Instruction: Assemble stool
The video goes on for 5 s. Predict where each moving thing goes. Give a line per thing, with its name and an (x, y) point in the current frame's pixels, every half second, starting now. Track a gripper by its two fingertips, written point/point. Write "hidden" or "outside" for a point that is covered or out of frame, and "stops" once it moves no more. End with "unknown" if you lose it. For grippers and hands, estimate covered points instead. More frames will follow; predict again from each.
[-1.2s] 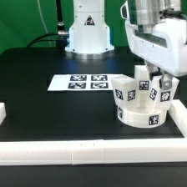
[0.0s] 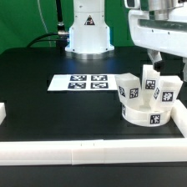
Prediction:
white stool leg: (165, 94) (165, 94) (165, 94) (165, 94) (165, 94) (165, 94) (164, 95) (160, 96) (157, 97) (157, 98) (151, 98)
white stool leg: (129, 91) (129, 91) (129, 91) (129, 91) (129, 91) (129, 91) (128, 91) (125, 90) (124, 89) (127, 89) (129, 87)
white stool leg: (150, 84) (150, 84) (150, 84) (150, 84) (150, 84) (150, 84) (151, 84) (152, 84) (153, 84) (159, 85) (165, 86)
gripper: (160, 71)/(185, 78) (155, 73)/outside (156, 77)/outside (164, 78)/outside (161, 84)/(171, 72) (164, 87)/(165, 75) (161, 90)/(162, 83) (152, 90)/(158, 84) (149, 89)/(161, 85) (147, 88)/(165, 86) (143, 85)/(164, 86)

